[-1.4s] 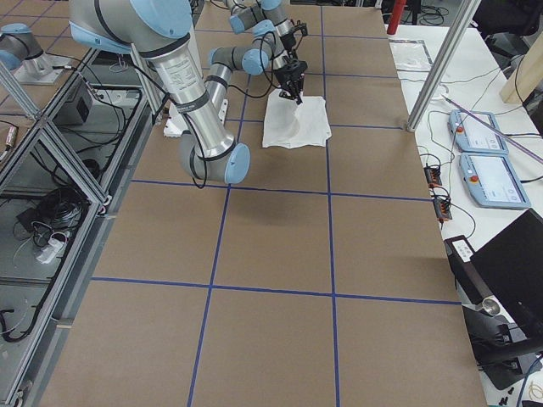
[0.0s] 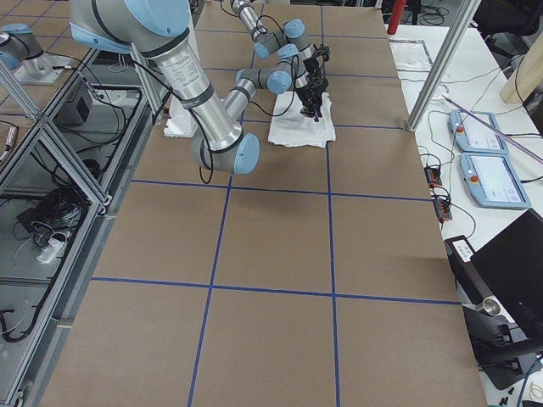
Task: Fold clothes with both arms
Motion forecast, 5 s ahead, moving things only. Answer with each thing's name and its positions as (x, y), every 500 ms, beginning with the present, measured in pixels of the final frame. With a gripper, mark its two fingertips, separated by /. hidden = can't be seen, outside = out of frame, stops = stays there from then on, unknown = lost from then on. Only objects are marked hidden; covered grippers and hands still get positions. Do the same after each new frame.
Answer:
robot's left gripper: (322, 88)/(320, 95) (318, 83)/(315, 92) (318, 80)/(312, 89) (317, 79)/(311, 87) (317, 79)/(311, 87) (317, 79)/(311, 87) (317, 79)/(311, 87) (316, 78)/(310, 86) (316, 79)/(310, 87) (320, 81)/(316, 90) (325, 91)/(322, 100)
robot's right gripper: (320, 119)/(317, 122) (322, 113)/(314, 125) (329, 113)/(321, 125) (331, 117)/(324, 128) (330, 125)/(325, 132) (330, 130)/(326, 135) (330, 130)/(329, 130) (335, 137)/(335, 137) (337, 139)/(336, 140) (344, 129)/(339, 139) (342, 131)/(339, 144)

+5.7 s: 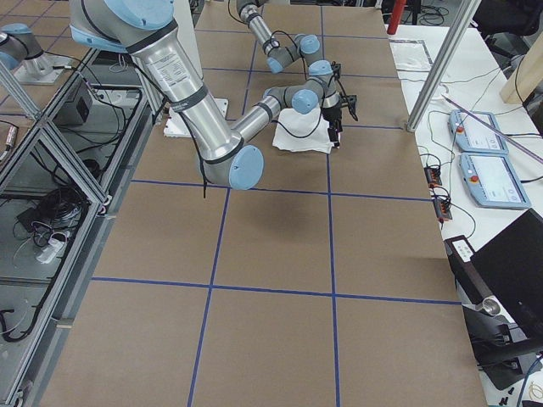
robot's left gripper: (329, 99)/(327, 109) (340, 96)/(339, 107) (342, 86)/(341, 96) (323, 52)/(318, 62) (318, 14)/(310, 23) outside/(305, 2) outside outside outside outside outside
robot's right gripper: (340, 133)/(337, 146) (340, 133)/(337, 147) (337, 130)/(335, 144) (331, 135)/(331, 151) (327, 174)/(334, 194) (295, 233)/(300, 260) (273, 252)/(274, 280) (271, 253)/(272, 281) stops

